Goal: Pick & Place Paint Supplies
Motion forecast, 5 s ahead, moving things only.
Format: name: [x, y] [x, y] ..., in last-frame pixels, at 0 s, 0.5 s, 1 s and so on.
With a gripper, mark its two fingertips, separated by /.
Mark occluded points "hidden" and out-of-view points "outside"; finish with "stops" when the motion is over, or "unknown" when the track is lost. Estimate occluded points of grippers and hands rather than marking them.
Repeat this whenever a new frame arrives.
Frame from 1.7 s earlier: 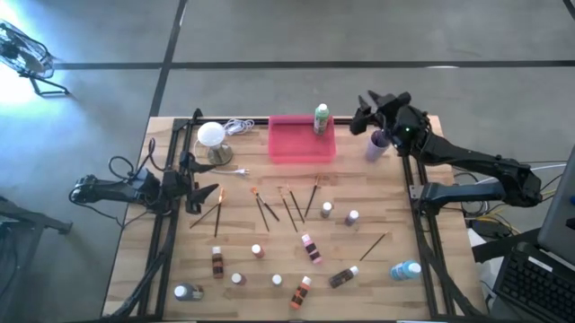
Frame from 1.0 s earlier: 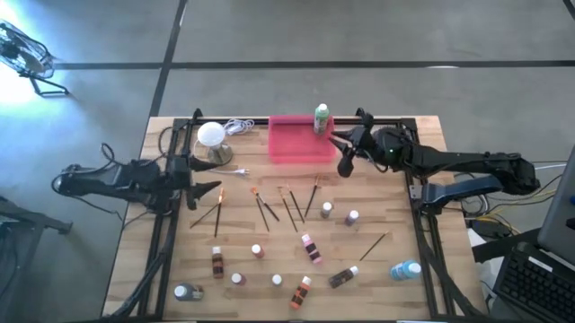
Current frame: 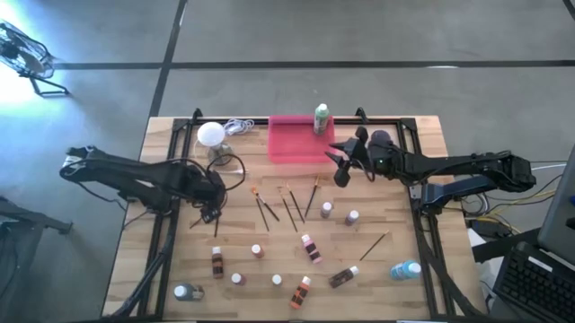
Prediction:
thin paintbrush: [205, 215] [205, 215] [205, 215] [205, 215] [205, 215] [205, 215] [204, 214] [206, 213] [218, 199] [249, 187] [280, 175]
robot's left gripper: [206, 191]/[214, 205] [206, 194]/[210, 209] [206, 199]/[212, 214] [207, 200]/[212, 214] [207, 202]/[212, 216] [209, 206]/[212, 213] [210, 209]/[211, 209] [215, 209]/[215, 209] [233, 187]/[234, 187] [268, 163]/[268, 163] [290, 169]/[290, 169]
robot's right gripper: [324, 153]/[328, 146] [325, 151]/[327, 147] [325, 151]/[327, 147] [325, 152]/[327, 147] [325, 152]/[328, 147] [326, 151]/[327, 148] [325, 152]/[327, 148] [325, 151]/[327, 148] [324, 150]/[326, 147] [318, 165]/[319, 159] [318, 170]/[318, 162]

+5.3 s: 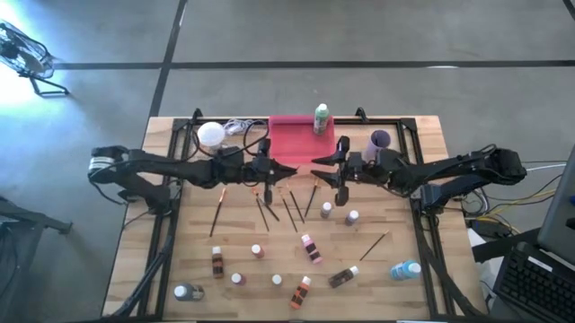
thin paintbrush: [296, 169] [302, 172] [303, 171] [316, 164] [355, 147] [388, 144] [388, 140] [382, 138] [380, 142] stops
robot's left gripper: [298, 171]/[298, 172] [302, 174]/[302, 174] [301, 173]/[301, 174] [298, 163]/[300, 174] [292, 152]/[297, 167] stops
robot's right gripper: [310, 171]/[311, 162] [300, 169]/[301, 164] [301, 167]/[301, 167] [309, 161]/[309, 161] [358, 127]/[358, 127] [383, 109]/[383, 109] [383, 110]/[383, 110] [381, 118]/[381, 118] [381, 127]/[381, 127] [381, 132]/[381, 132] [378, 132]/[379, 132]

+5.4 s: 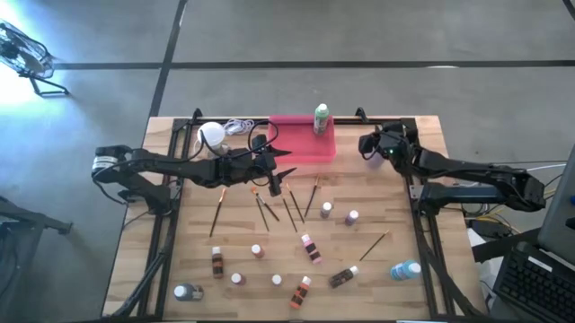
robot's right gripper: [375, 126]/[381, 125] [370, 112]/[380, 109] [356, 117]/[361, 111] [364, 149]/[366, 144] [382, 190]/[384, 184] [388, 213]/[389, 205] [391, 226]/[391, 219] [393, 233]/[392, 225] [393, 236]/[392, 229] [391, 233]/[390, 227] [389, 232]/[388, 226]

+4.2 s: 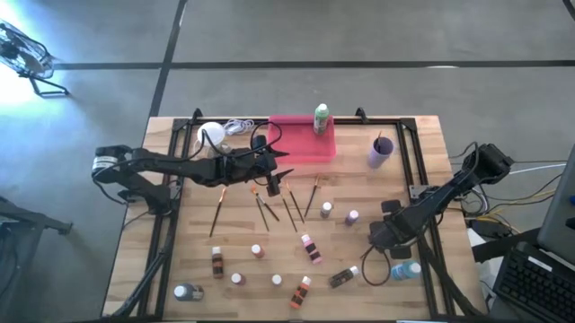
thin paintbrush: [374, 246] [373, 245] [372, 243] [370, 240] [367, 233] [363, 233] [353, 233] [343, 224] [334, 214] [325, 206] [317, 200]
robot's left gripper: [289, 154]/[294, 169] [289, 154]/[294, 169] [289, 154]/[294, 169] [289, 154]/[294, 169] [289, 154]/[294, 169] [289, 154]/[294, 169] [289, 154]/[294, 169] [295, 172]/[296, 185] [289, 181]/[292, 186] [301, 191]/[303, 191] [299, 202]/[301, 202]
robot's right gripper: [392, 234]/[391, 227] [390, 233]/[389, 228] [389, 232]/[388, 225] [389, 233]/[389, 230] [390, 233]/[390, 233] [385, 237]/[385, 237] [375, 237]/[375, 237] [361, 223]/[361, 223] [354, 216]/[354, 216] [340, 193]/[340, 193] [331, 183]/[331, 183]

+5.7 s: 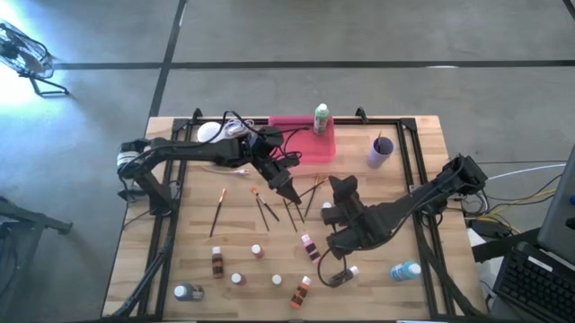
thin paintbrush: [306, 192] [307, 192] [308, 191] [313, 182] [321, 167] [317, 171] [316, 172] [316, 173] [316, 174] [327, 170] [356, 158]
robot's left gripper: [299, 203]/[300, 203] [299, 203]/[299, 203] [299, 203]/[299, 204] [303, 200]/[303, 200] [321, 172]/[321, 173] [319, 175]/[318, 176] [318, 177]/[318, 177] [318, 178]/[318, 179] [318, 178]/[318, 179] [317, 177]/[317, 181] [314, 168]/[314, 183]
robot's right gripper: [331, 176]/[331, 176] [330, 177]/[330, 177] [334, 174]/[335, 169] [358, 175]/[365, 165] [346, 182]/[351, 174] [350, 175]/[355, 164] [331, 172]/[336, 163] [323, 169]/[326, 163] [325, 166]/[325, 166] [327, 165]/[327, 165] [354, 152]/[354, 152]

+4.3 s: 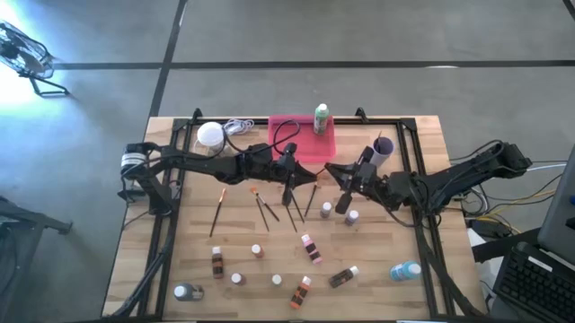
thin paintbrush: [316, 174] [344, 163] [374, 146] [393, 131] [391, 135] [389, 139] [387, 142] [384, 146] [383, 149] [382, 150] hidden
robot's right gripper: [325, 165]/[325, 165] [340, 159]/[340, 159] [377, 138]/[377, 138] [395, 122]/[396, 122] [394, 126]/[394, 126] [390, 130]/[390, 130] [387, 136]/[387, 136] [385, 138]/[385, 138] [383, 140]/[384, 140] [379, 136]/[387, 133] [366, 125]/[374, 118]

